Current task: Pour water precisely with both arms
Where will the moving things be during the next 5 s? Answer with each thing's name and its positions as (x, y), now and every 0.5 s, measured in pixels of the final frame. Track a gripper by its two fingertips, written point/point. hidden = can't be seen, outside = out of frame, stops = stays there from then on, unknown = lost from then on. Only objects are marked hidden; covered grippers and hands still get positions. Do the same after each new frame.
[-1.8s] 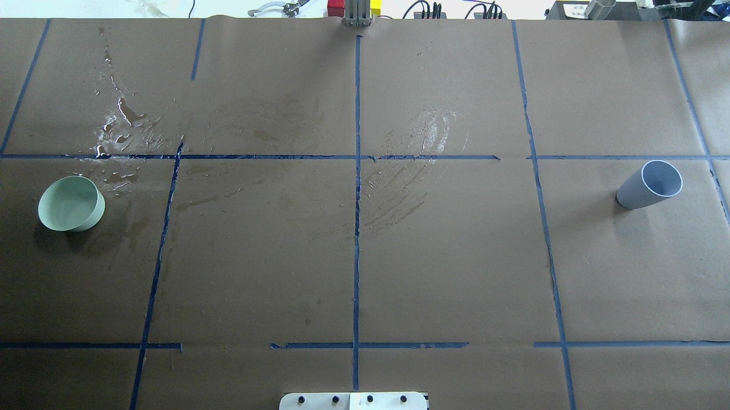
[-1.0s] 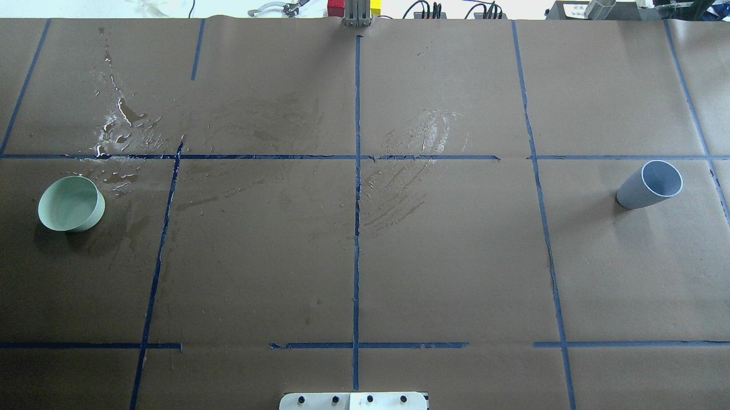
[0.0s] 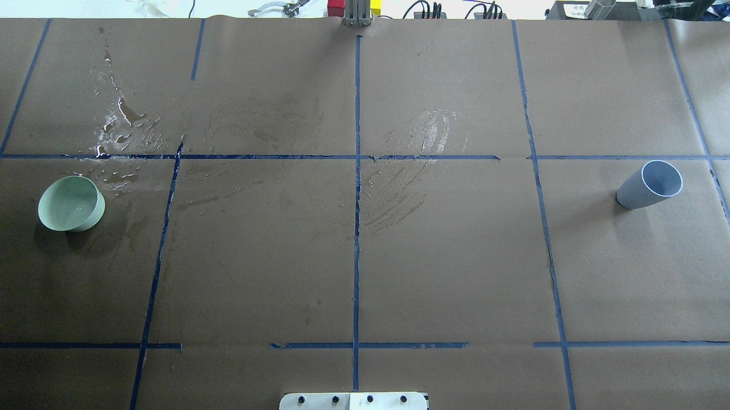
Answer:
light green bowl: (72, 204) (72, 204) (72, 204) (72, 204) (85, 196) (99, 187) (200, 154) (301, 172) (356, 202) (360, 205) (360, 206)
robot's left gripper: outside outside/(32, 185) (28, 204)/(64, 201) (48, 209)/(64, 207) (62, 204)/(63, 204) (94, 178)/(95, 178) (191, 162)/(192, 162) (285, 183)/(286, 183) (331, 209)/(332, 209) (335, 212)/(336, 212) (317, 215)/(342, 210)

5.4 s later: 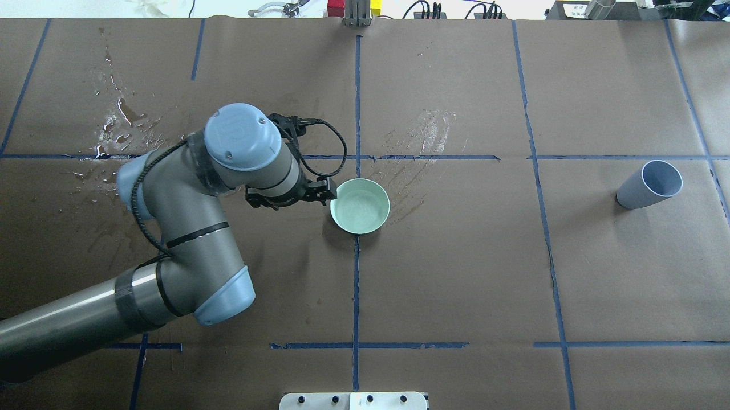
robot's left gripper: (289, 209)/(332, 203) (222, 197)/(269, 198) (208, 196)/(255, 198) (211, 198)/(259, 200) stops
robot's right gripper: outside outside (727, 153)/outside (674, 181)/(723, 178) (656, 195)/(708, 193) (636, 209)/(686, 206) (630, 216)/(679, 216) (620, 208)/(666, 211) (608, 206)/(653, 208) (618, 199)/(664, 203) (621, 187)/(666, 192)

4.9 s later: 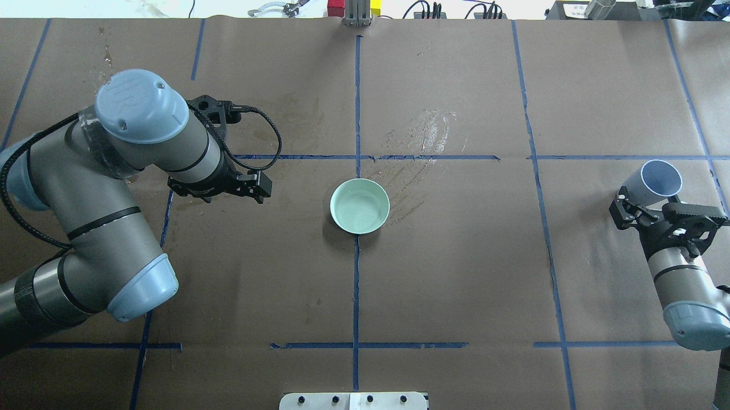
tall blue cup: (650, 184) (651, 183) (654, 183) (656, 180) (650, 176) (648, 171) (643, 165) (617, 156) (549, 141) (483, 135) (430, 151)
robot's right gripper: (622, 190)/(668, 194) (623, 185)/(669, 190) (628, 185)/(674, 190) (627, 180)/(673, 186) (620, 171)/(664, 178) (624, 167)/(661, 173) (616, 161)/(654, 165) (582, 150)/(623, 145) (525, 138)/(565, 126) (464, 140)/(502, 124) (412, 157)/(444, 138)

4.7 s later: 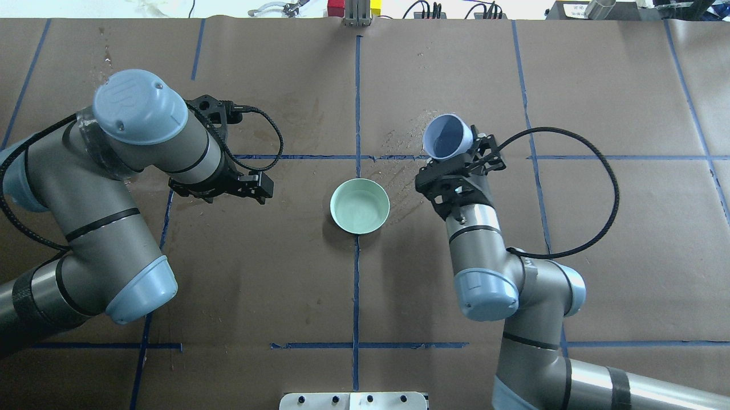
tall blue cup: (451, 140) (415, 159) (415, 163) (415, 166) (416, 168) (416, 169) (416, 168) (416, 168) (414, 166) (406, 163) (394, 158)
robot's right gripper: (439, 146)/(474, 128) (405, 164)/(437, 145) (405, 170)/(432, 151) (405, 170)/(427, 150) (407, 171)/(426, 149) (408, 170)/(425, 148) (408, 169)/(425, 147) (408, 169)/(424, 148) (405, 169)/(422, 147) (393, 164)/(416, 142) (377, 160)/(411, 142)

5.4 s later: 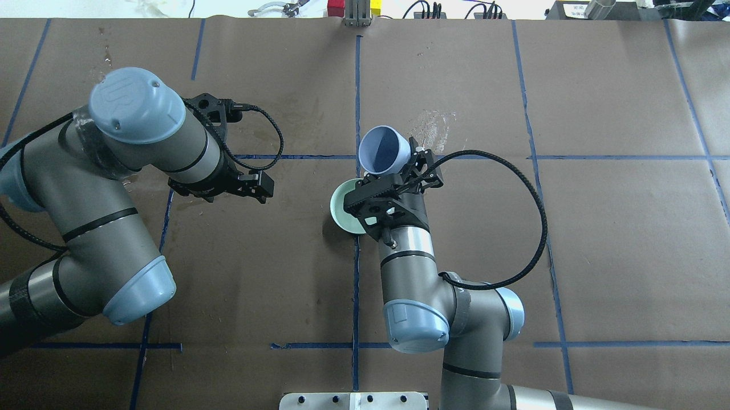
tall blue cup: (389, 154) (456, 140) (539, 136) (624, 154) (641, 169) (650, 177) (651, 177) (652, 178) (652, 178) (655, 180) (658, 183)
robot's right gripper: (388, 152)/(427, 138) (455, 139)/(496, 130) (543, 139)/(584, 133) (596, 155)/(635, 152) (611, 169)/(647, 167) (621, 176)/(656, 174) (622, 175)/(656, 174) (621, 175)/(664, 173) (623, 173)/(666, 172) (634, 170)/(677, 169) (641, 173)/(684, 172)

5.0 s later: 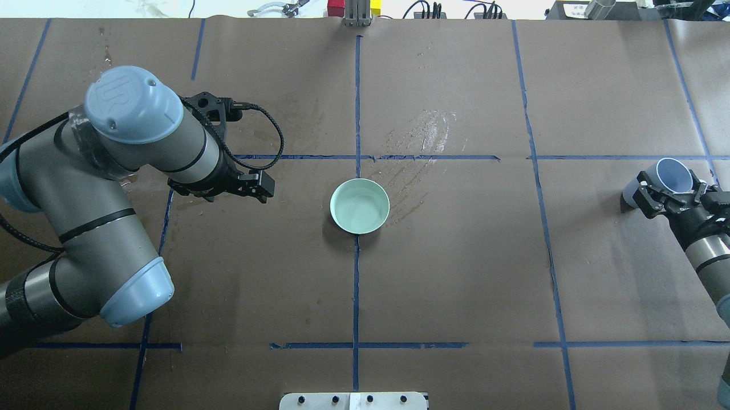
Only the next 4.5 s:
robot's right gripper: (640, 174)/(683, 172) (635, 178)/(677, 177) (635, 186)/(677, 184) (634, 193)/(675, 191) (647, 204)/(688, 201) (678, 211)/(719, 207) (700, 221)/outside (718, 208)/outside outside outside

